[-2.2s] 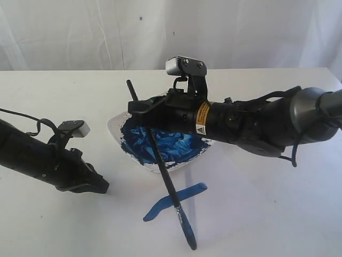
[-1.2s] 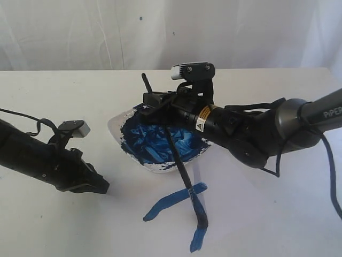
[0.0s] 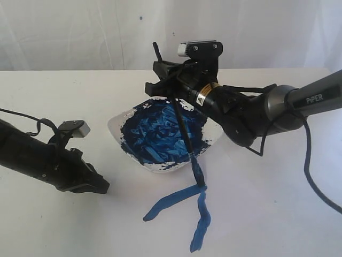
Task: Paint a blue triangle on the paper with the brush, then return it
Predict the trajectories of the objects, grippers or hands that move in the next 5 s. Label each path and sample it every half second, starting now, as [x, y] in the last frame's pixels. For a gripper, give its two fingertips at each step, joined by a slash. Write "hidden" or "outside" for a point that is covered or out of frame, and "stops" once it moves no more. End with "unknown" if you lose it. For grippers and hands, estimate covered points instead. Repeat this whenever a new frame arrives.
black paintbrush: [178, 115] [165, 96] [136, 135] [131, 133] [128, 132] [128, 135] [127, 143] [128, 150] [130, 155] [133, 161] [140, 165]
robot's left gripper: [96, 168]/[98, 168] [97, 168]/[98, 168] [97, 168]/[98, 168] [92, 170]/[93, 170] [90, 171]/[91, 172] [87, 173]/[89, 174] stops
robot's right gripper: [153, 64]/[157, 63] [134, 41]/[139, 40] [101, 77]/[105, 77] [97, 71]/[101, 71] [97, 74]/[101, 74] [98, 79]/[102, 79] [93, 89]/[97, 89] [93, 96]/[97, 96] [88, 102]/[91, 102] [85, 109]/[89, 108] [94, 119]/[97, 118]

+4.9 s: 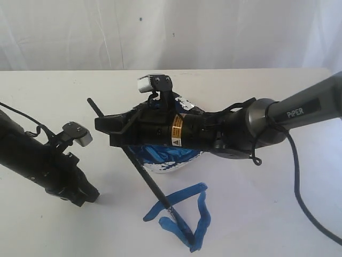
black paintbrush: [142, 171] [134, 143] [131, 144] [127, 140] [125, 140] [123, 143] [119, 131] [143, 92] [201, 111] [221, 91] [236, 79]
robot's left gripper: [87, 173]/[89, 174] [87, 173]/[89, 174] [87, 173]/[89, 174] [87, 173]/[89, 174] [87, 173]/[89, 174] [87, 173]/[89, 174] [87, 173]/[89, 174] [83, 153]/[85, 154] [76, 117]/[77, 118] [75, 117]/[77, 118] [80, 110]/[82, 111]
robot's right gripper: [93, 123]/[96, 121] [94, 88]/[98, 88] [94, 93]/[98, 92] [93, 86]/[97, 86] [91, 87]/[95, 87] [84, 92]/[88, 91] [81, 93]/[84, 92] [107, 27]/[110, 27] [181, 38]/[183, 40] [215, 19]/[217, 22] [247, 6]/[248, 10]

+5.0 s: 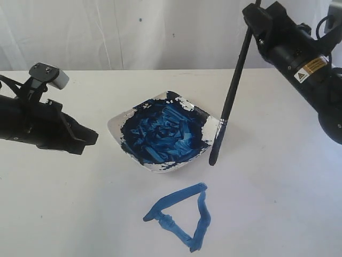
black paintbrush: [236, 79] [239, 76] [226, 85] [223, 75] [217, 74] [204, 88] [197, 92] [193, 97] [188, 101] [188, 107] [191, 112]
robot's right gripper: [247, 6]/[248, 10] [253, 9]/[254, 14] [238, 30]/[238, 33] [235, 31]/[234, 34] [229, 34]/[229, 38] [217, 54]/[217, 57] [209, 56]/[209, 59] [204, 56]/[205, 60] [199, 63]/[200, 67] [200, 72]/[201, 76] [204, 79]/[206, 82]

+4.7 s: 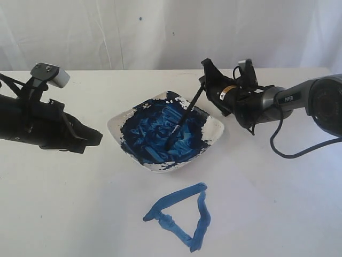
black paintbrush: [189, 110] [193, 113] [197, 115] [197, 116] [195, 115] [192, 117] [190, 119] stops
robot's right gripper: [201, 77]/[202, 80] [207, 75]/[208, 78] [206, 78]/[208, 81] [206, 79]/[208, 82] [203, 80]/[207, 86] [201, 79]/[206, 84] [236, 63]/[244, 66] [291, 27]/[293, 27] outside outside outside

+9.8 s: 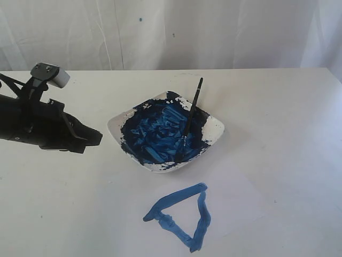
robot's left gripper: [85, 112]/[86, 113] [85, 112]/[86, 113] [80, 105]/[82, 106] [62, 57]/[64, 57] [23, 13]/[25, 14] [22, 15]/[25, 16] outside outside outside outside outside

